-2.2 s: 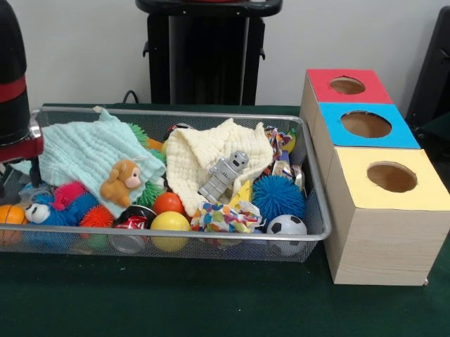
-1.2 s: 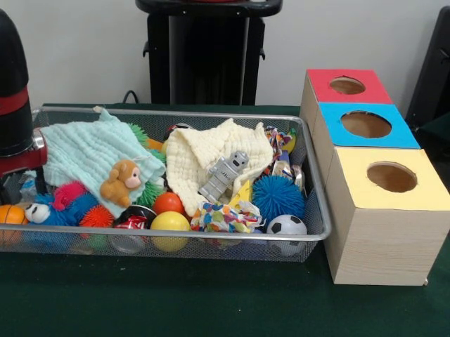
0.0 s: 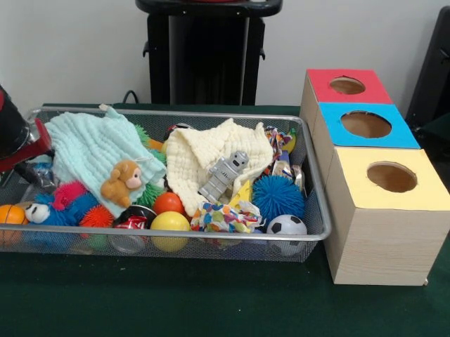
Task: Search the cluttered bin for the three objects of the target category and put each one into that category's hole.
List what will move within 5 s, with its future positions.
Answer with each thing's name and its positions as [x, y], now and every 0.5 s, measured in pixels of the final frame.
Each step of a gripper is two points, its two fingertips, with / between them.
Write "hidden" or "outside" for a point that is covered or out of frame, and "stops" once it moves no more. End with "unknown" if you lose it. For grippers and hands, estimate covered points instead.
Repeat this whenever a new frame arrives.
crushed clear plastic bottle: [42, 176] [42, 174] [41, 173] [40, 174] [35, 175] [23, 176] [10, 162] [5, 144] [12, 130] [38, 119] [117, 108]
gripper: [56, 172]/[35, 183] [54, 171]/[34, 184] [42, 180]/[41, 180] [42, 180]/[41, 181] [37, 184]/[37, 184] [12, 179]/[11, 179] outside outside outside [23, 101]/[22, 101] [102, 84]/[101, 85]

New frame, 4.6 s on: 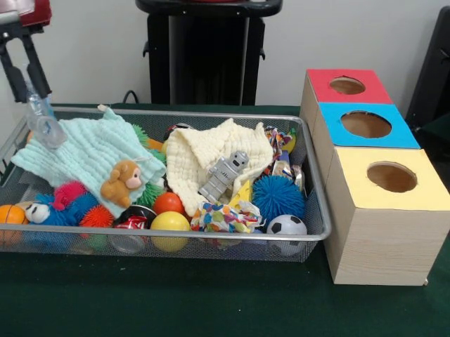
crushed clear plastic bottle: [44, 117] [136, 106] [217, 109] [277, 117] [336, 111] [370, 106] [348, 118] [311, 132] [311, 133] [349, 130] [351, 137]
gripper: [32, 99]/[31, 99] [115, 83]/[114, 83] [212, 86]/[211, 86] [276, 104]/[275, 104] [326, 90]/[325, 90] [384, 80]/[384, 81] [351, 98]/[350, 98] [314, 111]/[313, 111] [304, 114]/[303, 113] [349, 109]/[348, 109] [355, 114]/[354, 114]

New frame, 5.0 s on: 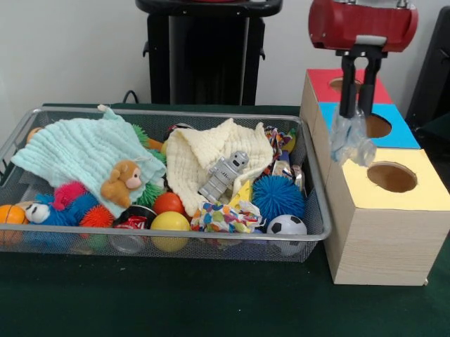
crushed clear plastic bottle: [351, 137] [331, 125] [334, 110] [356, 110] [369, 118] [367, 125] [365, 130] [367, 128] [373, 111] [373, 96] [366, 95]
gripper: [355, 114]/[354, 114] [330, 111]/[330, 111] [330, 93]/[329, 93] [355, 97]/[354, 97] [366, 106]/[365, 107] [362, 114]/[361, 114] [362, 127]/[361, 128] [365, 126]/[364, 126] [372, 105]/[372, 105] [378, 89]/[377, 89] [365, 89]/[365, 89]

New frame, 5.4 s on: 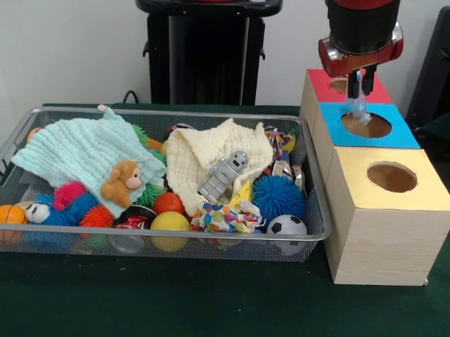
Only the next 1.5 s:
crushed clear plastic bottle: [358, 100] [356, 113] [356, 129] [358, 132]
gripper: [358, 94]/[357, 94] [354, 106]/[354, 106] [353, 126]/[353, 126] [354, 135]/[354, 135]

